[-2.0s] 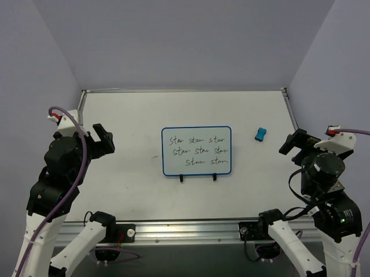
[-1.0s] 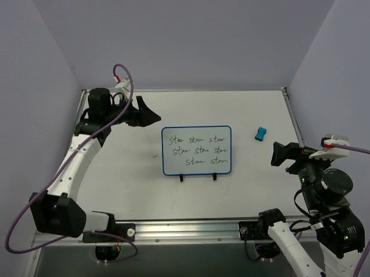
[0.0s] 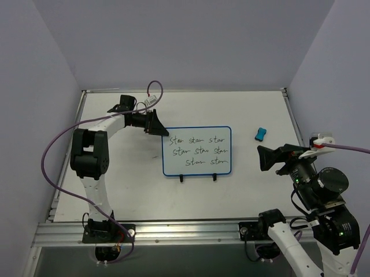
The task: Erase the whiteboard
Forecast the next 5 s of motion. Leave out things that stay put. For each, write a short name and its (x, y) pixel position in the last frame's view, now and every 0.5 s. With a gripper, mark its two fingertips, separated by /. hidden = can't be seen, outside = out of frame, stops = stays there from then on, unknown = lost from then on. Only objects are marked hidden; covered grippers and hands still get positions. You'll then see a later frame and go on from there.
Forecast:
blue bone-shaped eraser: (261, 134) (261, 134) (261, 134) (261, 134) (261, 134) (261, 134) (261, 135) (261, 135) (258, 133) (244, 123) hidden
left gripper: (169, 134)/(166, 136) (169, 135)/(167, 136) (171, 134)/(168, 136) (169, 138)/(167, 140) (168, 139)/(165, 141) (170, 140)/(168, 142) stops
right gripper: (262, 170)/(277, 174) (260, 169)/(275, 172) (252, 162)/(266, 165) (248, 154)/(260, 158) (253, 128)/(266, 134) (254, 127)/(270, 135) (254, 132)/(268, 138) (255, 132)/(266, 137) (254, 131)/(262, 134) (233, 123)/(242, 126) (189, 134)/(198, 135)

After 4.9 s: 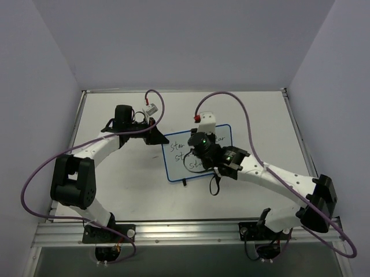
blue bone-shaped eraser: hidden hidden hidden hidden hidden (195, 136) hidden hidden (174, 155) (189, 153) (214, 148)
right gripper: (193, 133)/(201, 134) (168, 144)/(176, 145) (167, 145)/(175, 146) (190, 132)/(199, 133) (174, 141)/(183, 142) (189, 136)/(198, 137) (220, 132)/(228, 135) (192, 144)/(200, 146) (171, 153)/(179, 154) (185, 152)/(194, 154) (210, 148)/(219, 148)

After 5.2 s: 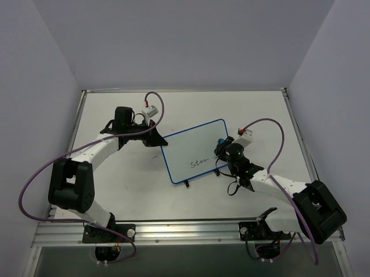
blue-framed whiteboard: (197, 151) (197, 152) (197, 152) (196, 151) (194, 148) (195, 147) (194, 146) (194, 146) (194, 145) stops
blue bone-shaped eraser: (220, 145) (223, 139) (225, 152) (218, 156) (209, 152) (218, 151) (195, 151) (187, 155) (192, 160) (175, 155) (179, 144)
right gripper: (216, 147)/(225, 146) (218, 139)/(227, 140) (221, 152)/(229, 153) (214, 156)/(222, 157) (204, 152)/(213, 153) (214, 151)/(222, 152) (191, 151)/(200, 152) (183, 156)/(192, 156) (188, 160)/(196, 161) (170, 156)/(179, 156) (175, 145)/(184, 145)

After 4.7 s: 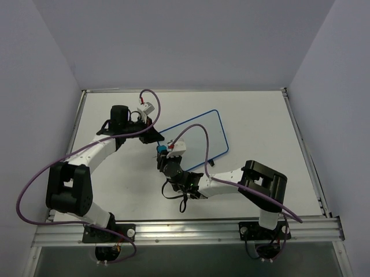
blue-framed whiteboard: (193, 143) (193, 143) (193, 143) (193, 143) (192, 144) (190, 144) (187, 144) (183, 143) (182, 146) stops
blue bone-shaped eraser: (162, 152) (194, 137) (221, 129) (232, 144) (251, 143) (256, 148) (255, 155) stops
left gripper: (165, 138)/(162, 141) (166, 138)/(164, 140) (166, 139)/(164, 141) (166, 139)/(164, 141) (165, 140)/(163, 142) (163, 142)/(160, 144) (160, 144)/(158, 146) (154, 143)/(148, 139) (148, 139)/(142, 148) (144, 130)/(121, 124) (104, 122)/(64, 131)
right gripper: (158, 154)/(167, 153) (190, 137)/(199, 139) (217, 129)/(226, 129) (227, 143)/(236, 145) (247, 141)/(256, 144) (252, 146)/(261, 149) (250, 151)/(260, 156) (247, 148)/(263, 156) (246, 148)/(264, 156) (246, 148)/(264, 156) (254, 130)/(269, 139)

